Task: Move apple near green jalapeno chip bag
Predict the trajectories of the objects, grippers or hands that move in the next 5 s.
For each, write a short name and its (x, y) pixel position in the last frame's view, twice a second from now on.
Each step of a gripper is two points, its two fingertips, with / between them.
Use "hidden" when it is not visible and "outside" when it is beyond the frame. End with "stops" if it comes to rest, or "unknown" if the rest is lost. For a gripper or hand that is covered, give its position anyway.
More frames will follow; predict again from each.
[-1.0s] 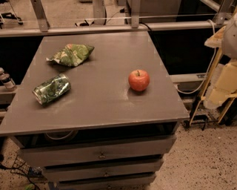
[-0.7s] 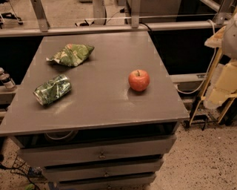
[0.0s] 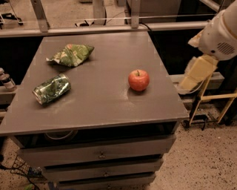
red apple: (139, 81) (139, 81) (139, 81) (139, 80) (139, 79) (136, 74) (135, 70) (131, 67) (118, 58) (108, 53) (100, 54)
robot gripper: (181, 91)/(182, 83) (155, 86)/(157, 77) (141, 90)/(144, 77) (133, 92)/(137, 77) (132, 88)/(135, 76) (130, 82)/(132, 70) (129, 78)/(131, 66) (125, 75)/(127, 63) (113, 65)/(115, 55) (103, 60)/(106, 50) (94, 60)/(98, 50)

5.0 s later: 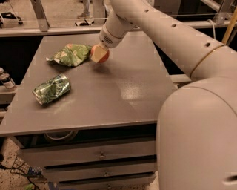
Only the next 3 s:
red apple: (100, 54) (98, 55) (95, 56) stops
robot gripper: (94, 60)/(98, 50) (92, 62)/(96, 51) (90, 63)/(94, 52) (88, 65)/(94, 51) (87, 68)/(93, 50) (90, 68)/(97, 49) (102, 64)/(108, 47)

